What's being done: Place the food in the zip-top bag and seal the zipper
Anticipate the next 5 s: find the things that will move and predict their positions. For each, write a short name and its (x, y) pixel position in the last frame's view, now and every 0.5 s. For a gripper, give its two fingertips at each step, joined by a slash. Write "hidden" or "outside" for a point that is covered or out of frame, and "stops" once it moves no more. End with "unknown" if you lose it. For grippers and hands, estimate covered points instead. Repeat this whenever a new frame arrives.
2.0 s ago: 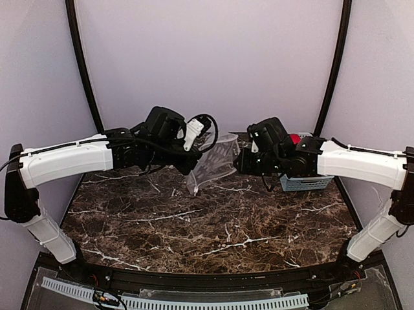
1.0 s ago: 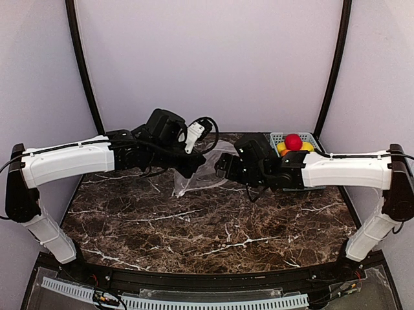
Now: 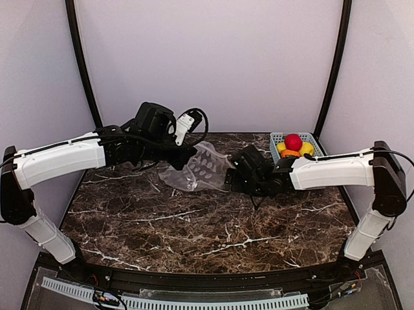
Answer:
red tomato: (293, 142) (293, 142) hidden hidden (293, 142) (293, 142) (293, 142) (293, 142) (297, 138) (296, 131) (267, 140)
right gripper: (228, 172)/(226, 185) (214, 171)/(215, 174) (248, 156)/(249, 161) (282, 140)/(283, 147) (290, 135)/(295, 143) (285, 138)/(300, 142) (285, 139)/(300, 143) (286, 139)/(300, 143) (290, 134)/(301, 140) (291, 127)/(297, 134) (263, 140)/(269, 141)

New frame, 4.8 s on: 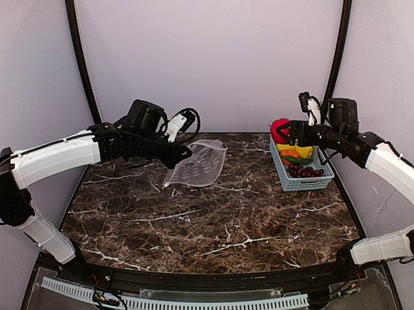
red tomato: (281, 131) (239, 159) (207, 166) (206, 165) (203, 167) (180, 173) (175, 175) stops
right gripper: (276, 129)/(282, 134) (236, 161)/(244, 155) (202, 168)/(211, 162) (200, 169)/(209, 162) (200, 168)/(207, 160) (201, 171)/(201, 160) (203, 165)/(205, 159) (231, 160)/(237, 159) (266, 156)/(277, 158) (272, 154)/(285, 157) (274, 154)/(287, 158)

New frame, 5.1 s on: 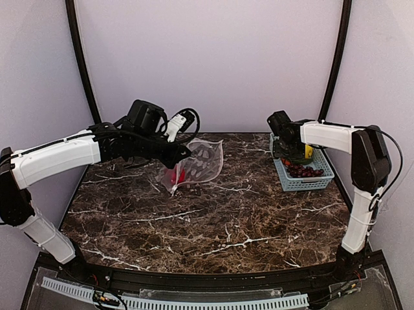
green cucumber: (298, 160) hidden hidden hidden hidden hidden (297, 141) (267, 146) (245, 155) (226, 161) (209, 158)
right gripper: (276, 155)/(289, 159) (282, 161)/(299, 163) (286, 162)/(303, 163) (287, 164)/(302, 164) (289, 164)/(301, 164) (292, 161)/(300, 162) (298, 144)/(301, 149) (281, 153)/(288, 150) (269, 162)/(275, 158) (241, 165)/(247, 161) (216, 161)/(220, 157)

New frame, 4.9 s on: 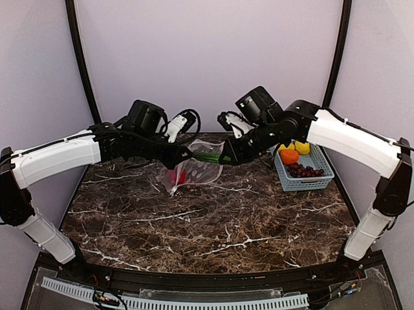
clear zip-top bag: (191, 165) (191, 166) (191, 167) (191, 167) (203, 166) (204, 168) (203, 165) (197, 167) stops
red tomato: (176, 176) (177, 176) (177, 176) (176, 176) (195, 173) (210, 177) (206, 176) (201, 181) stops
green cucumber: (211, 158) (203, 159) (197, 166) (194, 173) (207, 171) (211, 181) (210, 181) (204, 186) stops
left gripper: (193, 154)/(191, 156) (193, 154)/(192, 157) (193, 154)/(192, 157) (193, 154)/(192, 157) (195, 154)/(193, 157) (194, 154)/(193, 156) (189, 148)/(188, 150) (185, 142)/(184, 145) stops
right gripper: (219, 160)/(224, 157) (208, 162)/(211, 157) (202, 167)/(202, 158) (203, 170)/(201, 159) (206, 165)/(210, 159) (222, 160)/(226, 156) (249, 145)/(254, 141) (291, 156)/(297, 153) (292, 168)/(307, 168) (291, 170)/(310, 170) (295, 169)/(308, 169)

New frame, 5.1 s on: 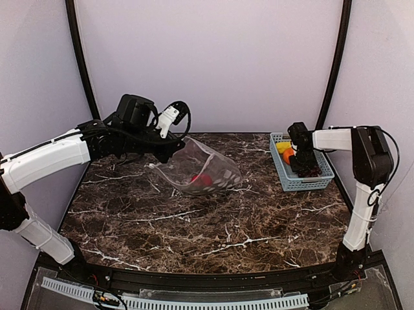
clear zip-top bag: (196, 168) (188, 162) (189, 164) (194, 169) (196, 173) (198, 175) (198, 175) (197, 173) (195, 171) (197, 170) (199, 170)
red tomato: (201, 181) (193, 179) (193, 182) (199, 186) (200, 187) (201, 188) (199, 187) (193, 186) (189, 184) stops
green cucumber: (204, 187) (196, 186) (195, 188) (202, 192) (204, 193) (204, 193) (204, 191) (202, 187) (201, 183) (203, 180) (204, 178)
bunch of dark red grapes: (307, 169) (304, 149) (285, 139) (258, 139) (228, 145) (201, 150) (191, 156) (196, 164) (201, 167) (204, 168) (206, 168)
left gripper: (185, 143)/(184, 146) (178, 126)/(177, 129) (181, 127)/(180, 130) (186, 140)/(185, 142) (186, 146)/(185, 149) (183, 151)/(182, 154) (182, 152)/(180, 155) (189, 151)/(184, 156) (193, 151)/(188, 156) (195, 153)/(192, 157) (197, 156)/(195, 158)
right gripper: (296, 169)/(308, 169) (298, 144)/(306, 145) (282, 133)/(288, 132) (257, 132)/(263, 129) (232, 138)/(240, 132) (205, 144)/(214, 137) (193, 153)/(201, 147) (201, 161)/(209, 161) (207, 164)/(214, 168) (207, 163)/(216, 171) (205, 162)/(217, 174)

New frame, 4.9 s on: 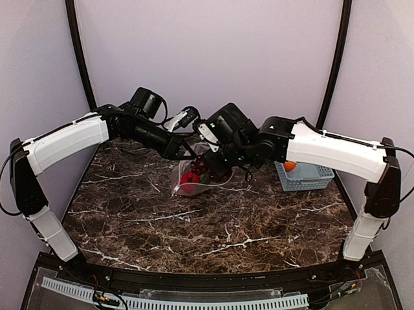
clear zip-top bag: (199, 170) (198, 170) (198, 170) (199, 171) (203, 174) (205, 176) (207, 181) (208, 184) (210, 186) (211, 187) (217, 207)
red tomato: (190, 182) (189, 183) (188, 186) (189, 187) (195, 189) (199, 190) (199, 193) (199, 196) (200, 197) (200, 198) (206, 201)
bunch of dark red grapes: (207, 168) (204, 169) (203, 169) (207, 167) (210, 172) (213, 174) (215, 176) (215, 178) (216, 181) (216, 184) (224, 217)
left gripper: (197, 156)/(195, 158) (197, 155)/(195, 158) (197, 153)/(196, 156) (198, 153)/(197, 156) (200, 155)/(199, 158) (202, 156)/(200, 159) (201, 154)/(199, 158) (202, 155)/(200, 158) (209, 160)/(207, 164) (216, 164)/(214, 169) (206, 181)/(203, 186)
right gripper: (206, 162)/(217, 173) (203, 161)/(216, 176) (206, 161)/(216, 175) (211, 157)/(220, 173) (210, 161)/(217, 165) (210, 163)/(215, 159) (209, 163)/(213, 160) (209, 164)/(212, 161) (209, 166)/(213, 163) (210, 169)/(214, 164) (217, 178)/(221, 174)

